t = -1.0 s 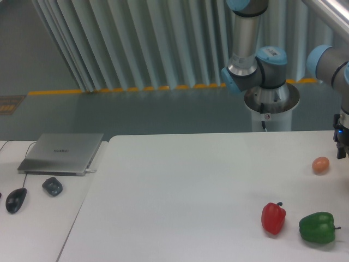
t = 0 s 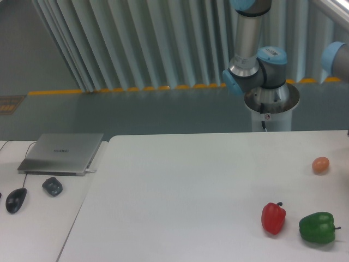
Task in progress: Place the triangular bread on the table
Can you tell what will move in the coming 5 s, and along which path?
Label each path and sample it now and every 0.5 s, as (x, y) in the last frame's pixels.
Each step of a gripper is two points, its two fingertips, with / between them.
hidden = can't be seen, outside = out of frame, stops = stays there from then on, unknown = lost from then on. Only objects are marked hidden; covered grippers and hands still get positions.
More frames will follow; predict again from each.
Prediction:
gripper: outside outside outside outside outside outside outside outside outside outside (315, 167)/(308, 161)

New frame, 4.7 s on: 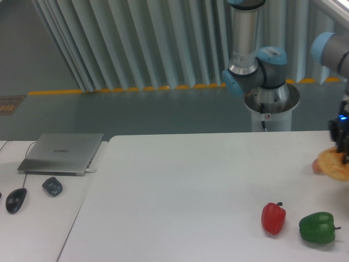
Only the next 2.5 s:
triangular bread: (335, 164) (314, 168) (292, 171) (280, 172) stops
gripper: (346, 162)/(340, 157) (302, 169)/(295, 161) (299, 172)/(282, 151) (325, 175)/(304, 156) outside/(346, 151) outside

